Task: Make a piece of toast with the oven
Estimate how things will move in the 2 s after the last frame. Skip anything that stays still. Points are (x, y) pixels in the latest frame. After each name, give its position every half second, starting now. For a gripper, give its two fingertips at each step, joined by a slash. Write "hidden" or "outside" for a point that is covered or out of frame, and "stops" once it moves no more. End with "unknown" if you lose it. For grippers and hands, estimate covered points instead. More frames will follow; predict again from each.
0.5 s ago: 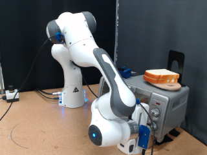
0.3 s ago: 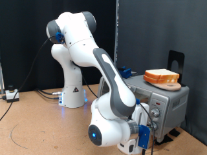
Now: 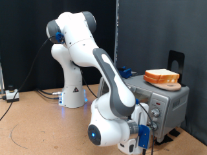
gripper: (149, 128)/(149, 126) (150, 129)/(150, 126) (150, 129)/(150, 126) (149, 133)/(149, 127) (136, 139)/(139, 121)

